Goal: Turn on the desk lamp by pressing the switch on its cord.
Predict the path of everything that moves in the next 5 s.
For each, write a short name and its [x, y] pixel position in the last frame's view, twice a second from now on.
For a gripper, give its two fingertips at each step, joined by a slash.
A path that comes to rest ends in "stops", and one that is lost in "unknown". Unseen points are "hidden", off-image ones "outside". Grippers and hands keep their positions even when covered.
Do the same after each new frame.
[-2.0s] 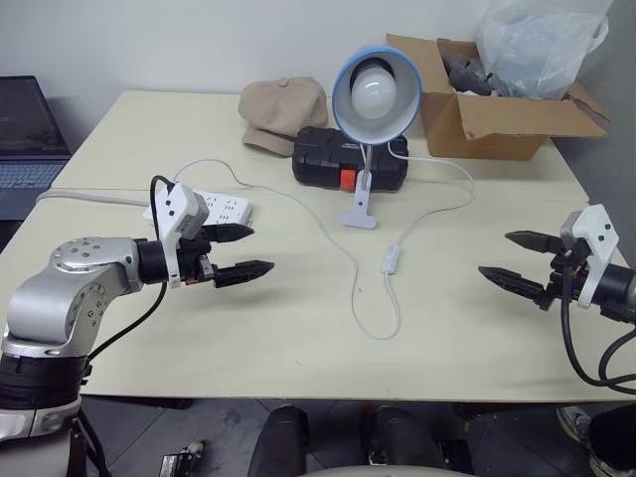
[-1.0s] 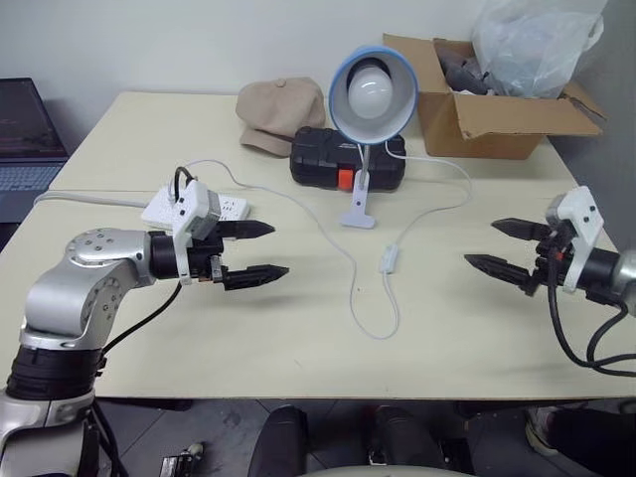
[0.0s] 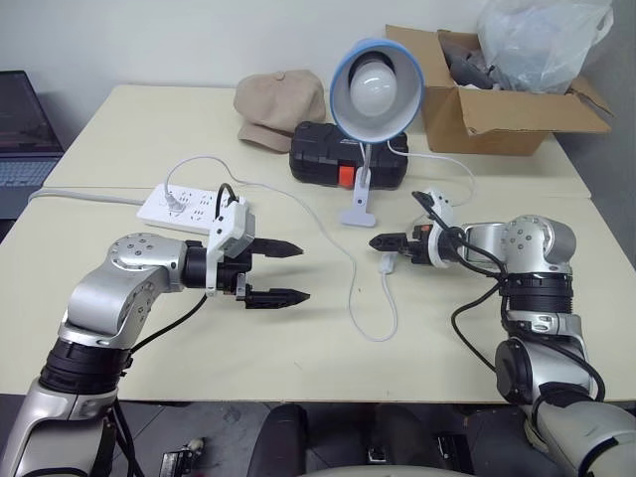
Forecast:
white inline cord switch: [388, 260] [382, 259] [376, 251] [382, 245] [396, 249] [384, 238] [372, 227] [373, 228] [368, 226] [365, 218] [364, 217]
left gripper: [304, 251]/[311, 295] [306, 252]/[313, 296] [308, 248]/[316, 290] [314, 244]/[324, 285] [324, 245]/[333, 284] [340, 233]/[347, 256] [357, 220]/[361, 227] [363, 223]/[370, 230] [370, 231]/[380, 236] stops
right gripper: [384, 251]/[369, 242] [380, 248]/[373, 244] [377, 238]/[373, 235] [385, 234]/[381, 231] [399, 237]/[395, 235] [389, 225]/[386, 223] [380, 213]/[377, 210] [381, 214]/[378, 211] [375, 212]/[372, 209] [371, 204]/[368, 200] [371, 203]/[368, 199]

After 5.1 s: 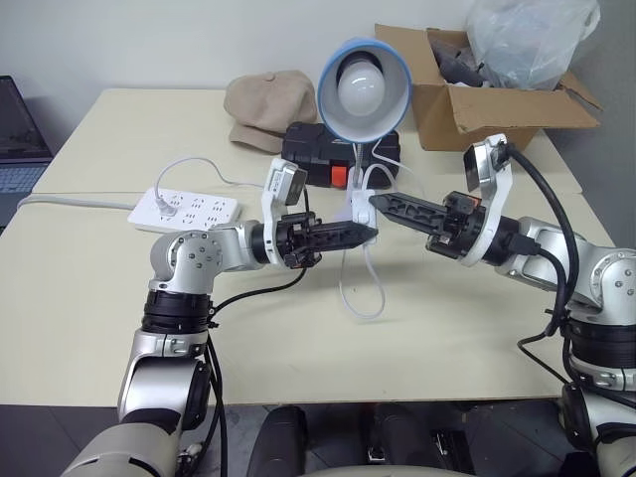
white inline cord switch: [364, 217] [364, 224] [363, 228] [363, 230] [362, 230] [360, 232] [365, 231] [382, 234] [384, 245] stops
left gripper: [371, 230]/[379, 232] [367, 236]/[375, 241] [371, 232]/[378, 234] [372, 232]/[378, 232] [370, 232]/[377, 233] [371, 237]/[376, 240] [369, 245]/[370, 256] [344, 250]/[352, 283] [334, 257]/[341, 294] [320, 245]/[331, 280] [250, 185]/[275, 216]
right gripper: [371, 203]/[368, 199] [371, 210]/[368, 207] [369, 213]/[366, 210] [369, 215]/[366, 212] [368, 215]/[365, 212] [367, 217]/[364, 214] [372, 218]/[369, 215] [387, 222]/[384, 219] [390, 237]/[385, 233] [406, 236]/[395, 235] [443, 229]/[424, 261]

